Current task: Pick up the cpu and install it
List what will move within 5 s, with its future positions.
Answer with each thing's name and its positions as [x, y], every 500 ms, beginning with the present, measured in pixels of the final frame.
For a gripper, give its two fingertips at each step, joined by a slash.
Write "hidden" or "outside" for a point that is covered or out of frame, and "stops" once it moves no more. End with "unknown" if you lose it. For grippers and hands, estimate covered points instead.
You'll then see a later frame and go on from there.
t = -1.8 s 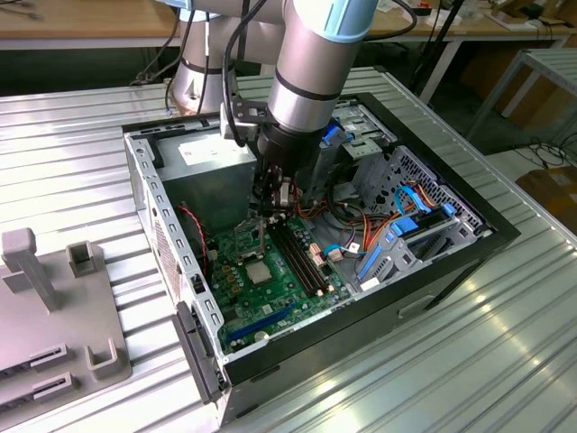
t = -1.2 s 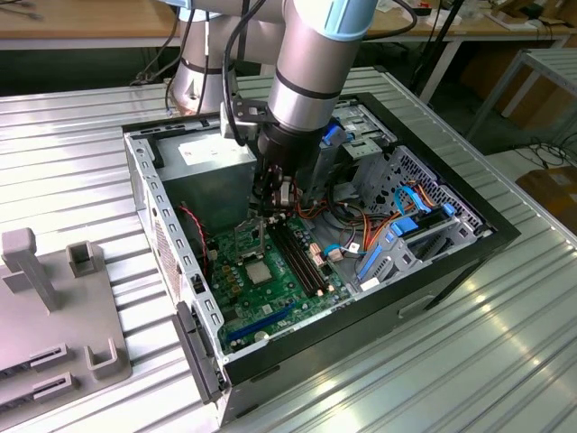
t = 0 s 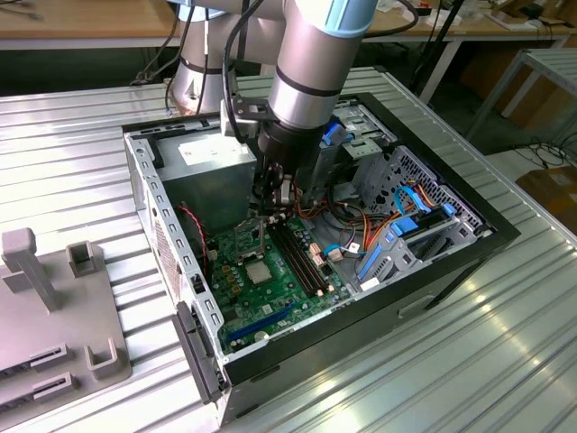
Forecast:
gripper: [266, 213]/[266, 213] [266, 213]/[266, 213] [266, 213]/[266, 213] [267, 215]/[267, 215] [268, 216]/[268, 217] [268, 217]/[268, 217] [268, 217]/[268, 218] [269, 218]/[269, 219] [270, 220]/[270, 220] [271, 222]/[271, 222] [273, 224]/[273, 225]

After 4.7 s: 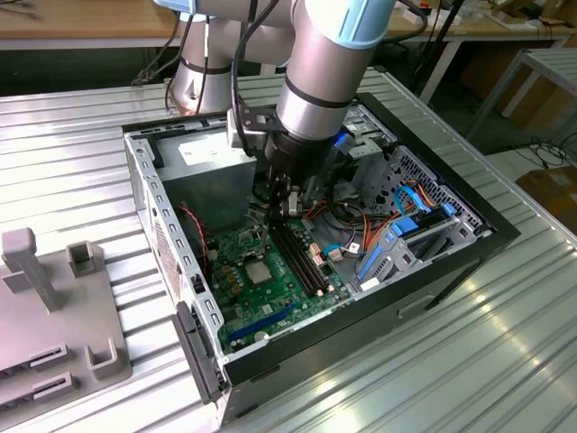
metal CPU socket load plate: [251, 238] [251, 239] [252, 239] [252, 239] [252, 240] [253, 241] [256, 257] [258, 272] stops
gripper: [272, 223]/[272, 223] [273, 225]/[273, 226] [274, 226]/[274, 227] [274, 227]/[274, 227] [274, 228]/[274, 228] [275, 229]/[275, 229] stops

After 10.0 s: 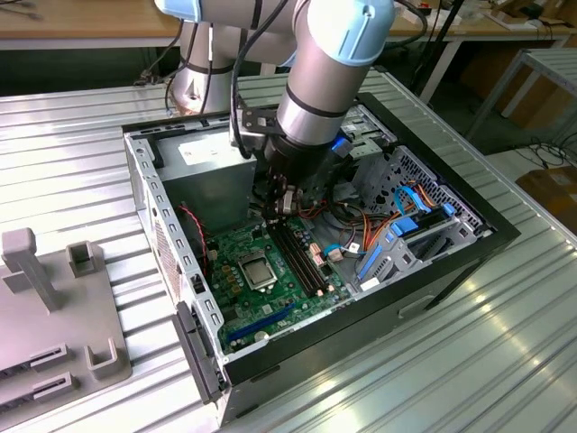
gripper: [269, 216]/[269, 217] [268, 218]/[268, 218] [269, 222]/[269, 222] [269, 226]/[269, 226] [268, 227]/[268, 227] [268, 228]/[268, 228] [269, 226]/[269, 226] [269, 224]/[269, 225] [270, 225]/[270, 226] [271, 228]/[271, 228] [272, 230]/[273, 230]

